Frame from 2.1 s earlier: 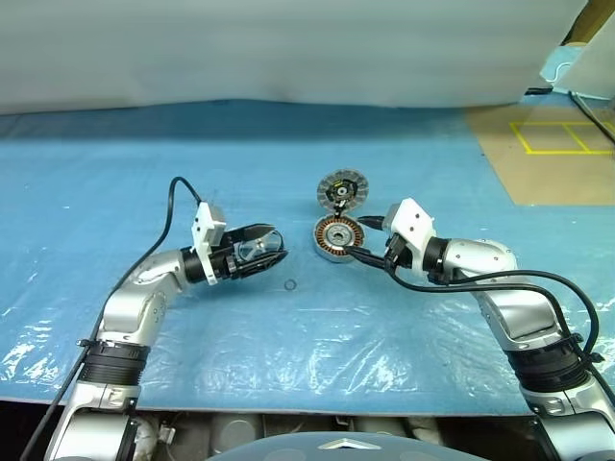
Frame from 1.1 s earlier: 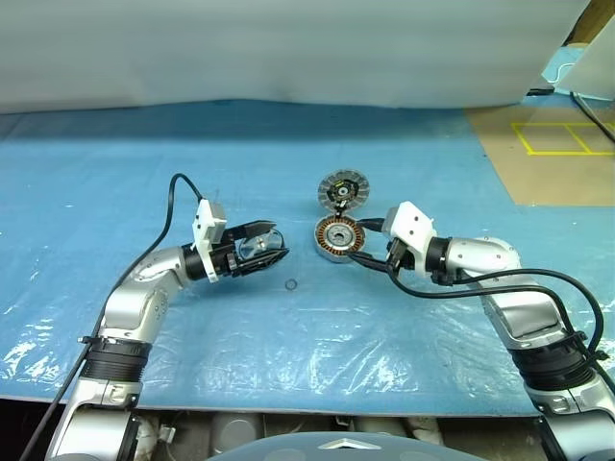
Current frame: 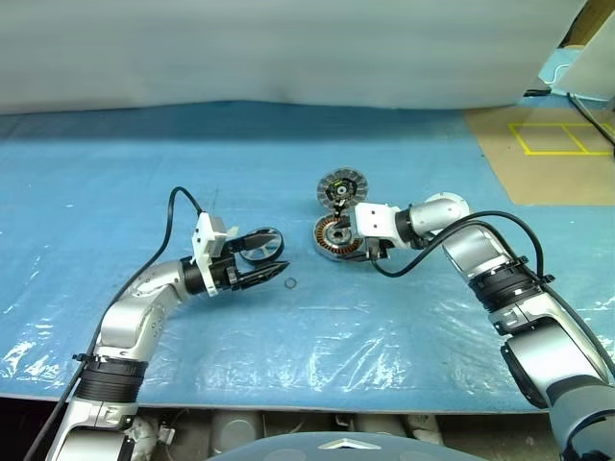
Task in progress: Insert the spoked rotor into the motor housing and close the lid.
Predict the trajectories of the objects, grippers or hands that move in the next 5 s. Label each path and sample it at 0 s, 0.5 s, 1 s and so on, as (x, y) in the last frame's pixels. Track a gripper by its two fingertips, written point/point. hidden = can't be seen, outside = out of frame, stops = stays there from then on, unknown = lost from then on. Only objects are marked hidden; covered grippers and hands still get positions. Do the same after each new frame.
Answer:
motor housing with copper coils: (339, 238) (339, 238) (338, 237) (335, 240) (329, 261) (327, 274) (333, 279) (336, 279) (337, 281) (339, 282) (342, 283)
round lid with circuit board: (343, 190) (343, 190) (342, 189) (338, 193) (330, 210) (330, 223) (339, 232) (342, 230) (343, 231) (345, 233) (347, 234)
left gripper: (277, 235)/(290, 262) (277, 233)/(292, 260) (277, 231)/(291, 258) (277, 230)/(293, 256) (279, 235)/(295, 261) (282, 238)/(297, 263) (284, 237)/(299, 264) (286, 249)/(299, 278) (287, 265)/(298, 296) (294, 273)/(302, 303) (300, 276)/(306, 294)
right gripper: (332, 226)/(336, 256) (333, 230)/(339, 261) (333, 233)/(340, 263) (330, 237)/(338, 267) (324, 256)/(334, 286) (322, 269)/(332, 300) (329, 274)/(334, 316) (349, 256)/(343, 296) (369, 233)/(351, 265) (385, 222)/(359, 247) (387, 225)/(360, 250)

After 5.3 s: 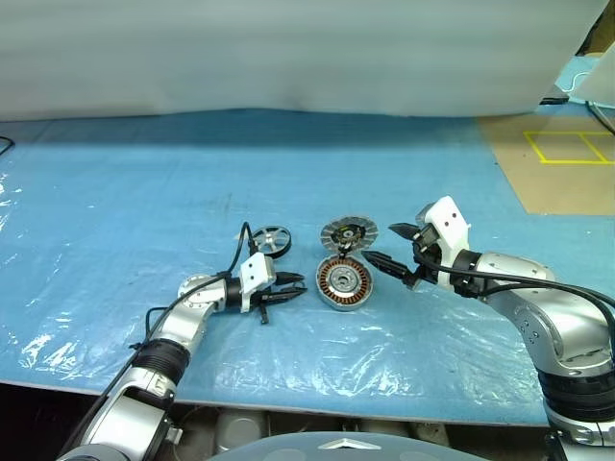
small metal ring: (299, 285) (299, 291) (300, 264) (313, 268) (328, 279) (344, 284) (345, 285) (344, 284) (343, 282) stops
left gripper: (305, 278)/(307, 289) (305, 286)/(307, 298) (306, 256)/(308, 270) (319, 259)/(319, 274) (335, 271)/(334, 286) (351, 278)/(349, 291) (352, 278)/(348, 293) (351, 278)/(347, 292) (350, 276)/(347, 290) (351, 273)/(348, 288) (352, 271)/(349, 285)
right gripper: (388, 227)/(361, 252) (385, 227)/(359, 252) (386, 241)/(364, 273) (387, 262)/(366, 298) (397, 276)/(373, 311) (408, 281)/(381, 315) (410, 285)/(381, 319) (412, 286)/(383, 320) stops

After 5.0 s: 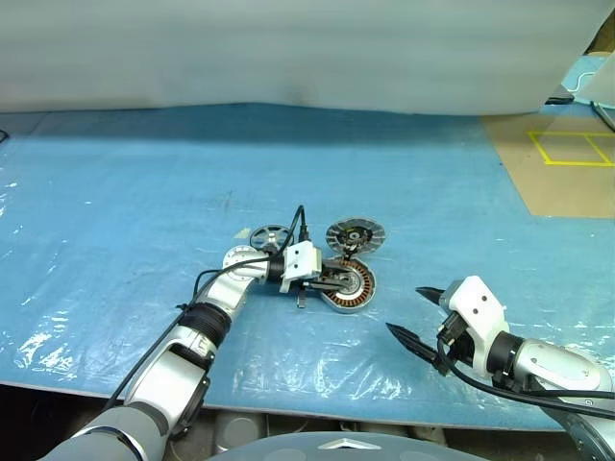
left gripper: (352, 271)/(349, 285) (354, 272)/(351, 286) (356, 273)/(353, 287) (354, 268)/(348, 297) (351, 265)/(345, 296) (348, 262)/(343, 295) (349, 261)/(345, 295) (353, 260)/(349, 294) (354, 265)/(348, 297) (357, 261)/(352, 292) (358, 258)/(355, 288)

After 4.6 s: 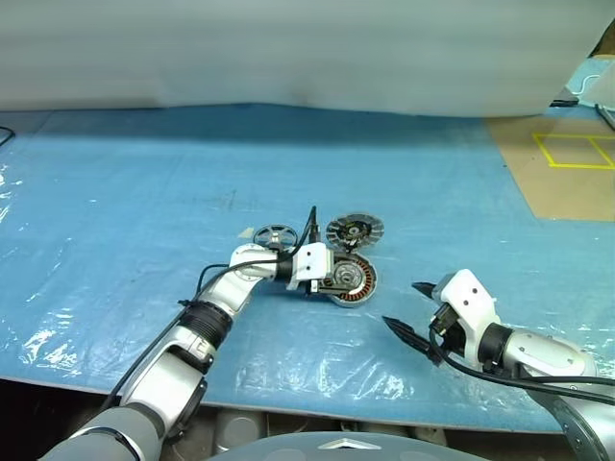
left gripper: (358, 259)/(354, 290) (358, 258)/(356, 288) (358, 257)/(358, 286) (358, 256)/(360, 284) (356, 253)/(361, 279) (355, 250)/(362, 275) (357, 247)/(365, 272) (361, 242)/(369, 268) (296, 239)/(306, 259) (293, 241)/(305, 259) (292, 259)/(298, 286)
right gripper: (411, 284)/(381, 316) (410, 287)/(381, 320) (408, 289)/(380, 322) (407, 291)/(380, 324) (406, 292)/(378, 325) (405, 294)/(377, 327) (404, 290)/(376, 324) (405, 283)/(378, 318) (365, 262)/(356, 281) (338, 263)/(338, 268) (337, 268)/(337, 273)

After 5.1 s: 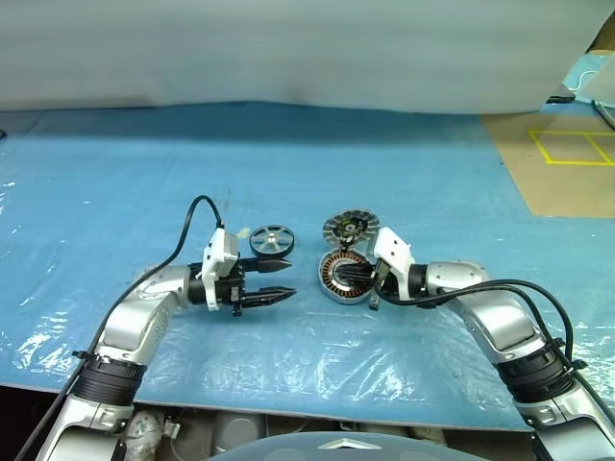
left gripper: (292, 263)/(297, 291) (295, 266)/(299, 293) (300, 268)/(305, 295) (301, 267)/(306, 294) (301, 267)/(305, 294) (299, 267)/(303, 293) (295, 262)/(300, 289) (276, 220)/(282, 243) (273, 213)/(277, 235) (277, 228)/(277, 247) (280, 228)/(277, 248)
right gripper: (336, 269)/(336, 274) (330, 268)/(330, 273) (334, 262)/(334, 267) (333, 270)/(333, 274) (333, 269)/(333, 274) (336, 269)/(336, 274) (337, 267)/(337, 272) (357, 253)/(357, 258) (354, 250)/(354, 254) (347, 243)/(346, 248) (347, 240)/(346, 244)

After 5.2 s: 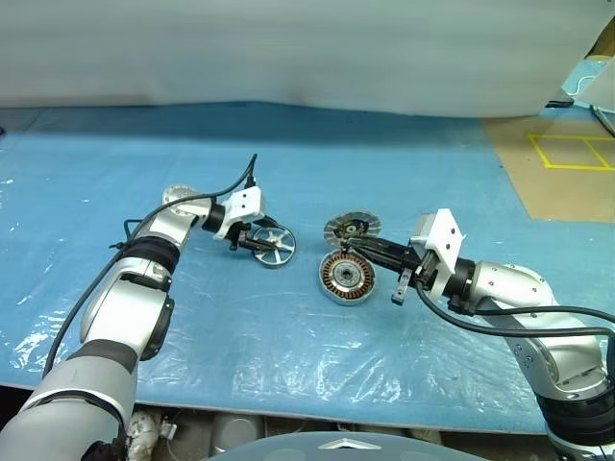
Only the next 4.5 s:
spoked rotor: (274, 246) (272, 249) (268, 251) (266, 251) (265, 252) (288, 256) (327, 261) (345, 265) (347, 267) (348, 270)
left gripper: (281, 228)/(277, 248) (281, 232)/(275, 255) (278, 235)/(270, 259) (273, 238)/(265, 259) (268, 241)/(259, 258) (287, 244)/(281, 263) (326, 249)/(322, 269) (346, 253)/(341, 272) (348, 255)/(342, 274) (353, 246)/(344, 269)
right gripper: (347, 239)/(346, 243) (350, 237)/(349, 241) (351, 238)/(350, 242) (349, 237)/(348, 241) (347, 234)/(346, 238) (360, 251)/(359, 255) (374, 267)/(373, 271) (382, 272)/(381, 275) stops

